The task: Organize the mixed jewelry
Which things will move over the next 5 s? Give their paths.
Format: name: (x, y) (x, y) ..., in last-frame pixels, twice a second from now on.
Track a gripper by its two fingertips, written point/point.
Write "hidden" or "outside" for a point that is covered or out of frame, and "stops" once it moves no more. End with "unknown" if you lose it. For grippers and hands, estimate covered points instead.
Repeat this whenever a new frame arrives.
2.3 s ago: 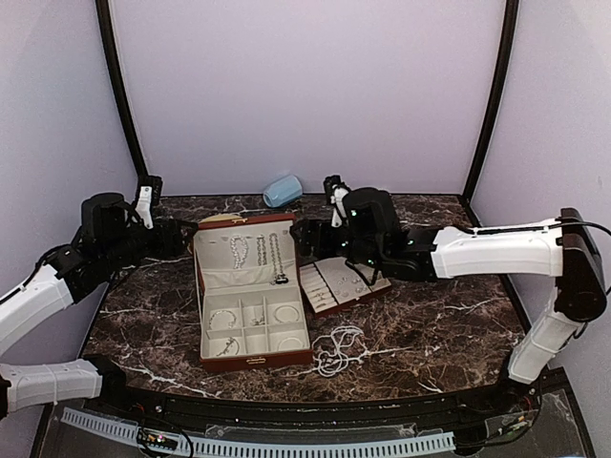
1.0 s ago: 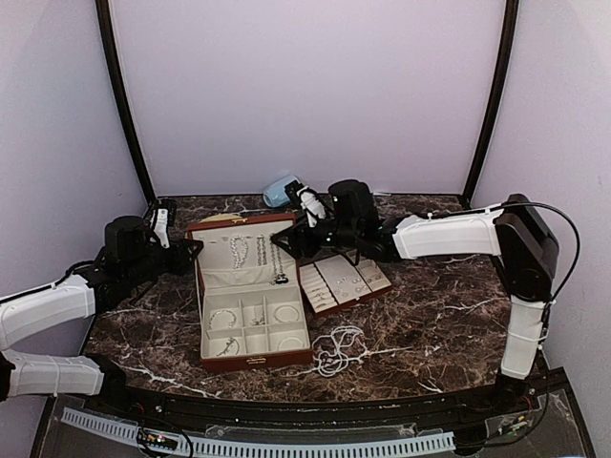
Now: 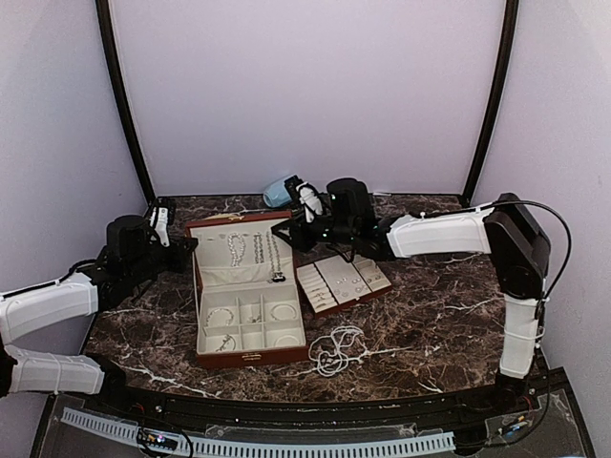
chain necklace with black pendant: (275, 259) (273, 259) (281, 264) (278, 267) (279, 274) (279, 274) hidden (279, 274) (279, 274) hidden (273, 271)
robot's left gripper: (192, 241)/(197, 242) (191, 240)/(196, 241) (200, 237)/(204, 238) (199, 236)/(203, 237) (201, 236)/(206, 237) (187, 232)/(204, 234) (181, 231)/(198, 231) (182, 233)/(199, 234) (182, 232)/(198, 233) (187, 244)/(203, 245) (201, 270)/(215, 271)
robot's right gripper: (273, 230)/(281, 225) (269, 232)/(281, 225) (269, 244)/(284, 231) (275, 240)/(281, 235) (273, 242)/(290, 228) (285, 258)/(302, 241) (263, 305)/(275, 289) (272, 303)/(281, 290) (277, 300)/(281, 294) (278, 290)/(281, 286) (274, 273)/(277, 271)

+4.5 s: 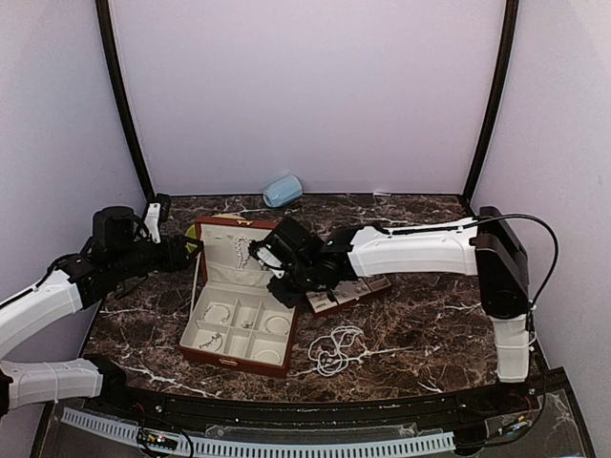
chain necklace with black pendant: hidden (273, 271) (274, 265) (274, 260) (274, 259) (273, 259) (273, 257) (273, 257) (272, 255) (271, 253) (270, 250)
robot's left gripper: (187, 244)/(203, 245) (201, 270)/(215, 271) (228, 283)/(240, 287) (249, 282)/(261, 293) (250, 269)/(265, 287) (252, 267)/(268, 286) (254, 266)/(269, 285) (257, 268)/(270, 283) (259, 276)/(267, 285) (260, 281)/(262, 283) (261, 284)/(262, 285)
robot's right gripper: (278, 290)/(281, 286) (274, 273)/(277, 271) (274, 253)/(276, 251) (272, 240)/(274, 238) (271, 239)/(274, 237) (271, 243)/(273, 241) (269, 243)/(271, 241) (268, 244)/(271, 242) (267, 244)/(271, 242) (268, 239)/(271, 237) (263, 224)/(266, 222)

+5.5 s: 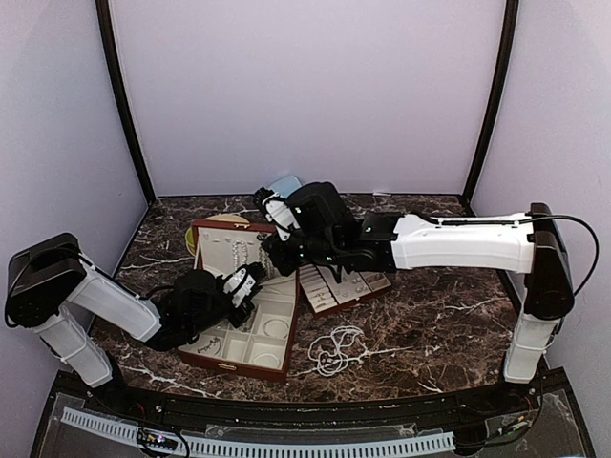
chain necklace with black pendant: (267, 255) (266, 261) (265, 264) (264, 266) (264, 268) (266, 268) (265, 267) (264, 267) (264, 267) (264, 267) hidden
robot's right gripper: (264, 245)/(267, 243) (265, 270)/(268, 268) (267, 268)/(270, 266) (268, 275)/(271, 272) (269, 287)/(272, 285) (272, 275)/(274, 272) (273, 273)/(275, 270) (268, 276)/(272, 272) (267, 279)/(276, 271) (267, 274)/(272, 270) (263, 275)/(267, 271)

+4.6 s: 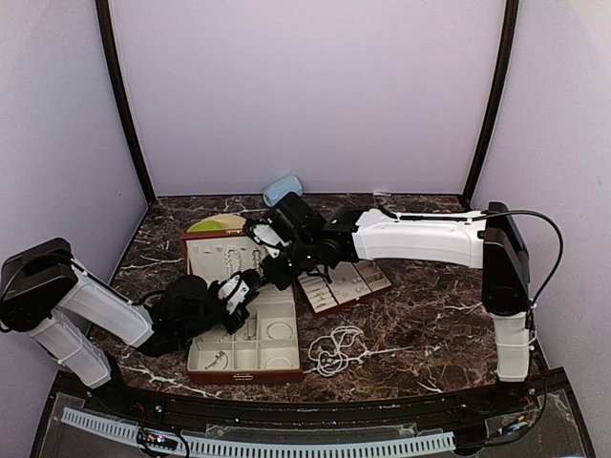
robot's left gripper: (258, 292)/(258, 293) (258, 293)/(258, 293) (258, 293)/(258, 293) (257, 294)/(258, 295) (257, 295)/(258, 296) (256, 295)/(256, 296) (255, 296)/(256, 296) (257, 294)/(257, 295) (256, 287)/(261, 293) (249, 270)/(258, 280) (231, 287)/(247, 302)
robot's right gripper: (267, 274)/(271, 270) (263, 275)/(267, 272) (262, 277)/(265, 275) (260, 281)/(263, 279) (261, 285)/(263, 283) (261, 287)/(263, 285) (262, 290)/(266, 288) (265, 297)/(274, 290) (279, 267)/(294, 258) (287, 260)/(305, 253) (285, 272)/(305, 265)

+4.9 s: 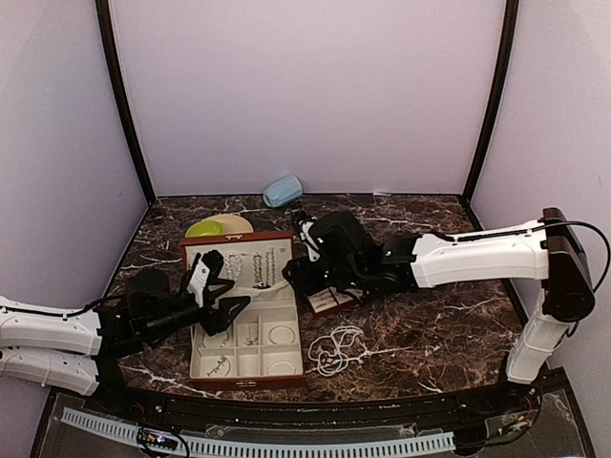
brown jewelry box: (243, 310) (245, 311) (245, 308) (239, 297) (231, 284) stops
chain necklace with black pendant: (268, 270) (268, 270) (264, 266) (253, 254) (244, 243) (244, 241) (243, 240) (243, 240) (243, 240) (243, 240) hidden
long white pearl necklace: (339, 350) (339, 350) (342, 348) (344, 346) (344, 346) (344, 346) (344, 346) (344, 346) (344, 345) (344, 345) (347, 338)
robot's left gripper: (233, 282)/(248, 298) (221, 253)/(238, 263) (192, 197)/(210, 201) (163, 178)/(184, 179) (152, 200)/(173, 200) (143, 194)/(166, 196) (156, 198)/(177, 203) (185, 194)/(204, 203) (185, 198)/(204, 207) (185, 198)/(204, 208) (223, 213)/(237, 229)
robot's right gripper: (284, 273)/(306, 265) (288, 263)/(298, 260) (286, 255)/(287, 255) (270, 240)/(271, 239) (264, 228)/(269, 227) (236, 221)/(265, 212) (297, 241)/(323, 232) (349, 314)/(364, 308) (355, 325)/(366, 319) (356, 320)/(360, 318) (358, 303)/(360, 302)

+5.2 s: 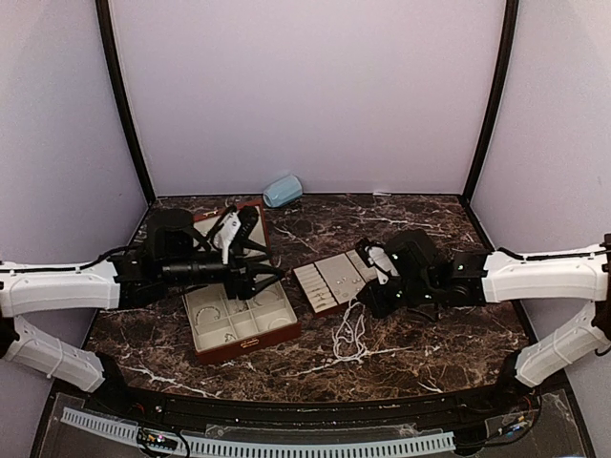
long white pearl necklace: (349, 335) (349, 327) (349, 327) (349, 324) (351, 322) (330, 286) (321, 270) (321, 274) (321, 277) (321, 279) (330, 277)
robot's left gripper: (273, 254)/(284, 273) (334, 293)/(342, 311) (345, 293)/(352, 307) (354, 294)/(359, 302) (357, 298)/(358, 299) (337, 256)/(338, 257) (328, 253)/(329, 254) (324, 254)/(326, 255) (325, 252)/(326, 252) (324, 251)/(325, 252) (275, 243)/(298, 261)
robot's right gripper: (359, 296)/(361, 295) (360, 289)/(361, 288) (357, 288)/(359, 287) (356, 289)/(358, 288) (357, 286)/(361, 285) (351, 284)/(367, 277) (340, 272)/(352, 266) (326, 262)/(335, 257) (318, 265)/(326, 260) (324, 253)/(325, 253) (327, 245)/(328, 245)

